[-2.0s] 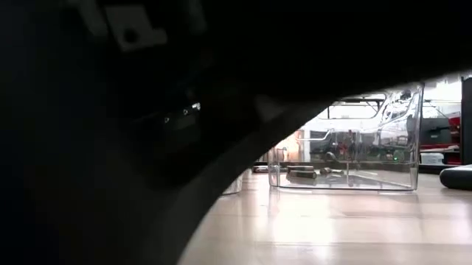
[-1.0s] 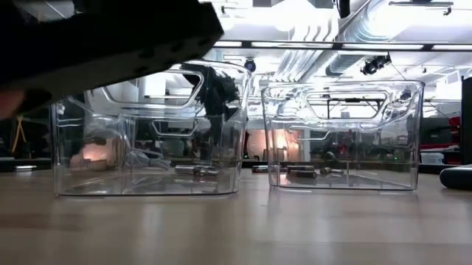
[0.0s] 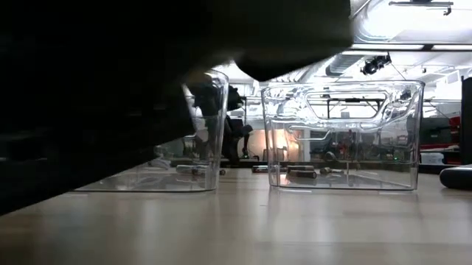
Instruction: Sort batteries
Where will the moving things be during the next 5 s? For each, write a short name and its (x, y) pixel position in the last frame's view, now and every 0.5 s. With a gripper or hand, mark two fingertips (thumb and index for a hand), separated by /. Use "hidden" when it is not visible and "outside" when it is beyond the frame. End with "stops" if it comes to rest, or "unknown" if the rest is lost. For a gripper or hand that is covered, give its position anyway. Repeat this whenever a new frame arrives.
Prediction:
human hand: outside outside outside outside outside outside outside (31, 52)/(11, 59) (92, 102)/(70, 92) (83, 201)/(64, 193) (86, 225)/(68, 218)
robot's left gripper: (232, 167)/(232, 167) (230, 147)/(230, 147) (221, 160)/(221, 160) (213, 155)/(213, 155) (210, 165)/(210, 165) (213, 166)/(213, 166) (226, 163)/(226, 163) (246, 138)/(246, 138) (245, 138)/(249, 137) (247, 157)/(251, 154) (245, 162)/(247, 162)
robot's right gripper: outside/(299, 4) outside/(299, 4) outside/(299, 4) outside/(299, 5) outside/(299, 6) outside/(300, 10) outside/(300, 10) outside/(299, 8) outside/(299, 8) (297, 1)/(300, 12) (298, 2)/(301, 13)

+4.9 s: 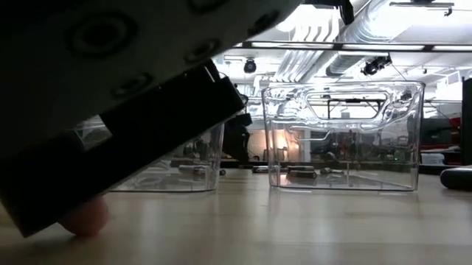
clear plastic bin: (138, 129) (138, 129) (138, 129) (138, 129) (138, 129) (138, 129) (138, 129) (138, 129) (138, 129) (135, 128) (128, 127)
black and copper battery: hidden hidden hidden hidden hidden hidden (225, 167) (227, 167) (230, 168) (232, 170) (235, 170)
human hand: (88, 227)/(70, 219) (74, 219)/(59, 212) (55, 239)/(37, 236) outside outside outside outside outside outside outside outside
robot's left gripper: (244, 162)/(247, 162) (244, 162)/(247, 163) (245, 163)/(246, 163) (227, 171)/(227, 171) (236, 152)/(236, 152) (242, 166)/(245, 166) (240, 166)/(240, 166) (229, 165)/(229, 165) (229, 163)/(229, 163) (231, 163)/(230, 163) (238, 163)/(237, 164)

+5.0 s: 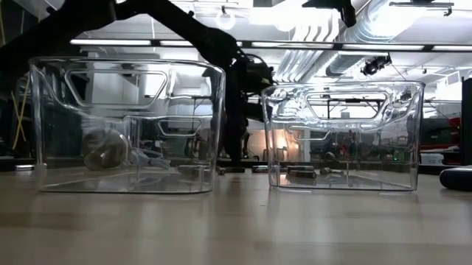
clear plastic bin: (128, 127) (128, 127) (128, 127) (122, 125) (119, 124) (119, 124) (118, 124) (118, 124) (101, 119) (93, 116) (92, 116)
black and copper battery: (235, 170) (235, 170) (233, 170) (223, 169) (212, 167) (211, 167) (211, 167) (211, 168) (208, 172) hidden hidden
black and copper battery: (216, 172) (216, 172) (216, 172) (216, 172) (219, 171) (219, 171) (219, 171) (219, 171) (226, 173) (220, 176) (218, 177)
silver battery: (190, 169) (186, 169) (184, 169) (181, 169) (178, 169) (180, 169) (181, 169) (181, 169) (169, 173) (136, 178) (62, 184)
silver and black battery: (196, 172) (195, 172) (194, 172) (191, 172) (190, 172) (190, 172) (190, 172) (190, 172) (181, 173) (151, 173) (101, 175)
robot's left gripper: (238, 163)/(237, 164) (232, 170)/(233, 172) (236, 172)/(237, 174) (235, 169)/(235, 169) (224, 146)/(225, 146) (224, 156)/(220, 156) (228, 161)/(221, 163) (225, 170)/(218, 172) (216, 171)/(216, 171) (219, 141)/(220, 141) (210, 158)/(212, 159)
robot's right gripper: (299, 5)/(302, 17) (300, 9)/(303, 21) (300, 10)/(303, 21) (300, 10)/(303, 21) (300, 11)/(304, 22) (302, 15)/(305, 25) (304, 19)/(307, 29) stops

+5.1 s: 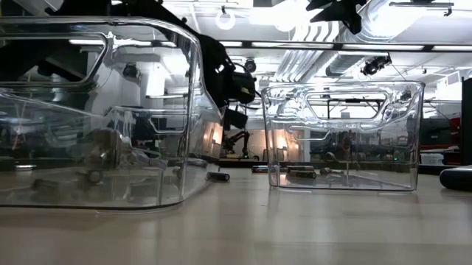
clear plastic bin: (92, 116) (92, 116) (92, 116) (92, 116) (92, 116) (91, 115) (89, 114) (87, 113) (85, 113) (85, 113) (81, 112)
black and copper battery: hidden hidden hidden (240, 172) (247, 172) (254, 173) (257, 174) (254, 174) (246, 126) (280, 75) (303, 98)
silver battery: (46, 185) (20, 190) (11, 192) (12, 192) (12, 192) (12, 192) (10, 194) (7, 194) (8, 194) (9, 194) (46, 187)
silver and black battery: (91, 176) (98, 175) (101, 175) (101, 175) (101, 175) (100, 175) (97, 175) (89, 175) (73, 176) (69, 176) (61, 176)
robot's left gripper: (210, 162)/(212, 164) (212, 169)/(213, 170) (220, 139)/(220, 139) (269, 83)/(269, 83) (234, 150)/(235, 148) (249, 172)/(252, 173) (257, 176)/(256, 179) (250, 183)/(250, 183) (238, 138)/(238, 138) (292, 64)/(292, 63) (257, 74)/(251, 67)
robot's right gripper: (307, 22)/(309, 32) (307, 24)/(310, 33) (307, 24)/(310, 34) outside/(309, 11) (310, 9)/(313, 20) stops

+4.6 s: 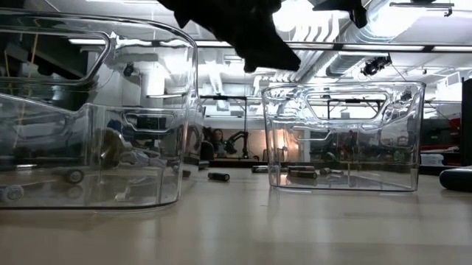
clear plastic bin: (85, 113) (81, 112) (76, 112) (74, 112) (74, 112) (80, 106) (98, 92) (83, 113) stops
black and copper battery: (289, 65) (306, 106) (324, 147) (335, 172) (337, 172) stops
silver battery: (9, 194) (55, 185) (102, 176) (125, 171) (115, 172) (114, 171) (125, 172) (158, 184) stops
silver and black battery: (69, 176) (59, 176) (49, 175) (43, 175) (43, 175) (46, 166) (69, 140) (86, 173) (74, 174) (80, 174) (92, 173)
robot's left gripper: (298, 64)/(299, 61) (245, 84)/(237, 77) (227, 136)/(216, 134) (231, 133)/(218, 131) (238, 153)/(230, 153) (231, 160)/(220, 157) (230, 176)/(220, 177) (232, 165)/(224, 166) (232, 168)/(225, 168) (229, 180)/(224, 180) (218, 187)/(217, 187)
robot's right gripper: (309, 9)/(312, 20) (309, 9)/(312, 20) (302, 18)/(305, 29) stops

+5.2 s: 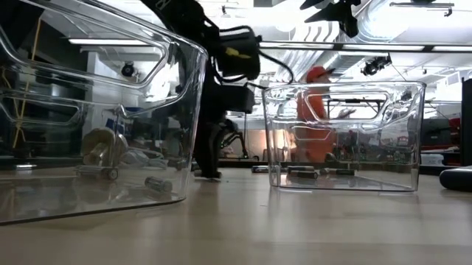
clear plastic bin: (343, 136) (343, 136) (343, 136) (343, 136) (344, 136) (348, 136) (352, 136) (354, 135) (354, 135) (354, 135) hidden
black and copper battery: (208, 174) (240, 110) (257, 136) (274, 162) (285, 177) (286, 178) (286, 178) (288, 178) (289, 179) (288, 180) hidden
dark green battery: (304, 174) (304, 174) (298, 174) (293, 175) (289, 175) (289, 175) (290, 174) (290, 175) (291, 177) (291, 177) hidden
robot's left gripper: (213, 177)/(212, 177) (242, 113)/(242, 113) (303, 74)/(303, 72) (274, 88)/(278, 86) (263, 136)/(269, 133) (261, 155)/(266, 156) (293, 135)/(299, 136) (264, 148)/(271, 147) (235, 158)/(240, 158) (260, 156)/(261, 155) (260, 164)/(265, 165)
robot's right gripper: (300, 21)/(303, 32) (307, 7)/(309, 19) (307, 9)/(310, 20) (304, 19)/(308, 29) (307, 27)/(311, 37) stops

